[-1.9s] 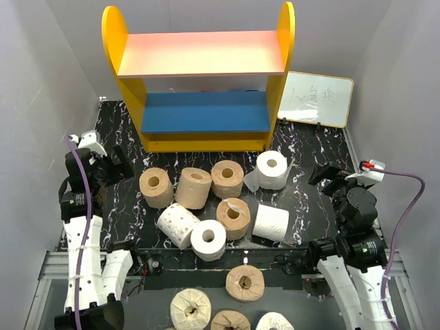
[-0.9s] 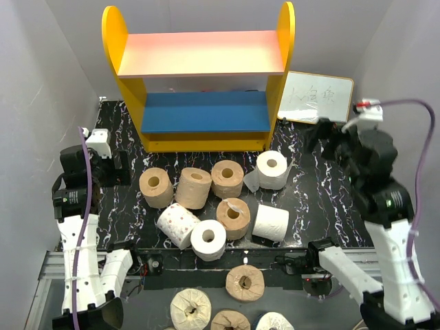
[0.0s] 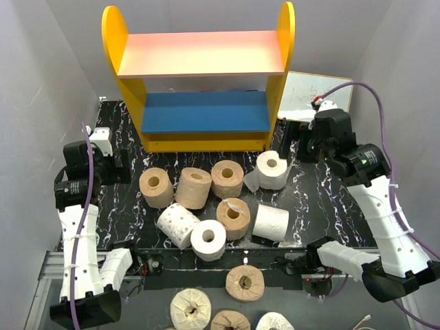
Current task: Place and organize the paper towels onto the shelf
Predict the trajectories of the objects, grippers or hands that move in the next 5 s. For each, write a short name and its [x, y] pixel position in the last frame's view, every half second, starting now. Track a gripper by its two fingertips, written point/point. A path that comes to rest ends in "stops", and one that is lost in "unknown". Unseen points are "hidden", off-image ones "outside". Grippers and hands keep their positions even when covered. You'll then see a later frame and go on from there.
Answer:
white paper roll: [208, 240] [208, 240] [208, 240] [208, 240] [208, 240] hidden [209, 240] [208, 241] [214, 210] [259, 128] [249, 113]
brown paper roll: [193, 188] [193, 188] [193, 188] [193, 188] [193, 188] [193, 188] [193, 188] [193, 188] [185, 198] stops
robot's right gripper: [278, 149]/[307, 152] [246, 206]/[265, 191] [230, 228]/[244, 203] [212, 237]/[221, 214] [197, 267]/[202, 241] [200, 251]/[207, 226] [207, 255]/[210, 237] [205, 251]/[207, 245] [200, 222]/[204, 215] [249, 130]/[256, 127] [235, 118]/[241, 114]

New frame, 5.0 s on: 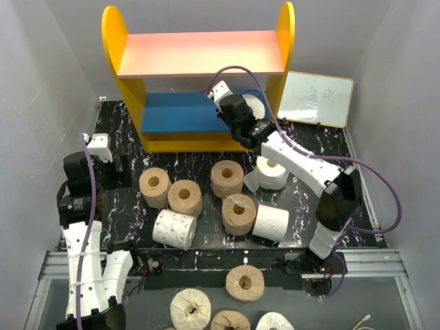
white paper roll: [248, 113] [249, 107] [256, 109] [254, 103] hidden hidden [254, 100] stops
white paper roll with loose sheet: [272, 170] [272, 170] [272, 170] [272, 170] [272, 170] [272, 170] [272, 170] [272, 170] [271, 170] [269, 163] [257, 145]
robot's right gripper: [237, 117]/[242, 112] [238, 110]/[244, 107] [246, 113]/[252, 109] [246, 106]/[262, 96] [217, 123]/[243, 106] [233, 154]/[258, 143] [257, 162]/[277, 151] [253, 169]/[268, 163] [257, 168]/[271, 164] [264, 167]/[268, 166] [253, 136]/[259, 133]

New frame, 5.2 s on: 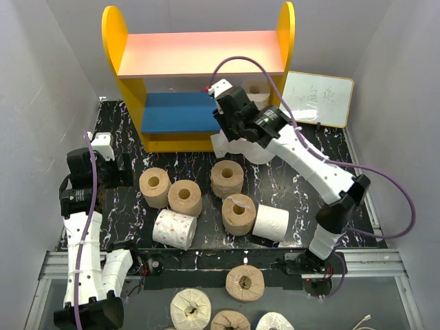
white paper roll with loose sheet: [247, 134] [228, 118] [220, 107] [216, 105] stops
robot's left gripper: [106, 173]/[133, 172] [106, 172]/[133, 172] [105, 172]/[133, 171] [105, 172]/[133, 171] [105, 172]/[133, 171] [106, 172]/[133, 171] [119, 180]/[142, 181] [133, 169]/[152, 183] [138, 174]/[152, 195] [149, 185]/[156, 205] [152, 182]/[157, 197]
robot's right gripper: [230, 130]/[236, 126] [216, 120]/[221, 116] [208, 103]/[214, 99] [204, 104]/[215, 97] [206, 115]/[228, 102] [244, 185]/[265, 171] [268, 174]/[296, 170] [253, 184]/[279, 179] [247, 182]/[272, 176] [243, 184]/[268, 178] [249, 182]/[275, 177]

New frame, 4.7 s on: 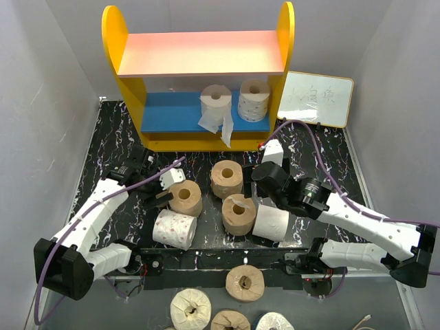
brown paper roll: [156, 188] [157, 185] [160, 184] [160, 185] [161, 185] [162, 184] [160, 176] [148, 153] [148, 112] [142, 69] [152, 45]
robot's left gripper: [150, 185]/[157, 204] [153, 182]/[157, 194] [157, 185]/[158, 186] [154, 181]/[158, 191] [155, 179]/[160, 192] [158, 183]/[161, 190] [158, 182]/[159, 185] [147, 158]/[147, 161] [143, 124]/[143, 127] [141, 83]/[142, 87] [152, 60]/[152, 64]
robot's right gripper: [246, 183]/[271, 177] [252, 184]/[277, 180] [254, 184]/[279, 180] [254, 184]/[280, 180] [254, 184]/[280, 180] [254, 184]/[280, 180] [255, 185]/[281, 181] [256, 185]/[282, 182] [256, 187]/[281, 183] stops

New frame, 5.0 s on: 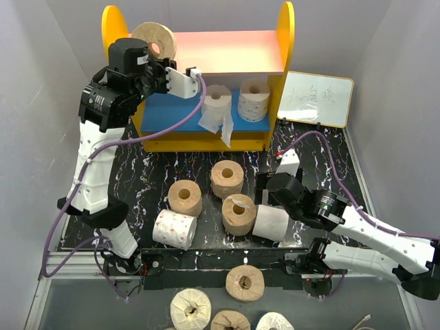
brown paper roll: [153, 44] [146, 41] [143, 45] [145, 42] stops
robot's left gripper: [152, 59]/[153, 63] [146, 56]/[147, 60] [143, 61]/[143, 65] [143, 51]/[145, 62] [137, 18]/[152, 53] [164, 146]/[170, 176] [183, 183]/[184, 210] [184, 188]/[187, 210] [187, 191]/[190, 211] [187, 194]/[189, 211] [188, 200]/[189, 206]

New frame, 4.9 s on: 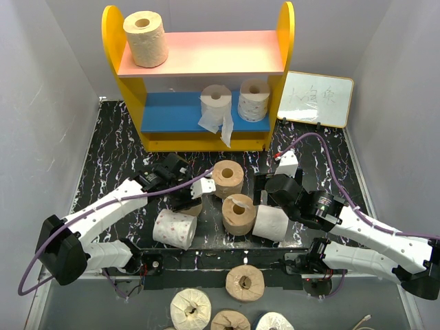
brown paper roll: [186, 198] [187, 174] [181, 119] [180, 76] [187, 60] [192, 59] [188, 48] [188, 44] stops
robot's left gripper: [188, 198]/[189, 208] [190, 178]/[190, 181] [180, 118]/[181, 122] [184, 85]/[184, 89] [190, 75]/[191, 78] [194, 71]/[196, 78] [190, 48]/[195, 69] [177, 21]/[190, 52] [147, 9]/[177, 38] [209, 136]/[209, 164] [219, 181]/[209, 204]

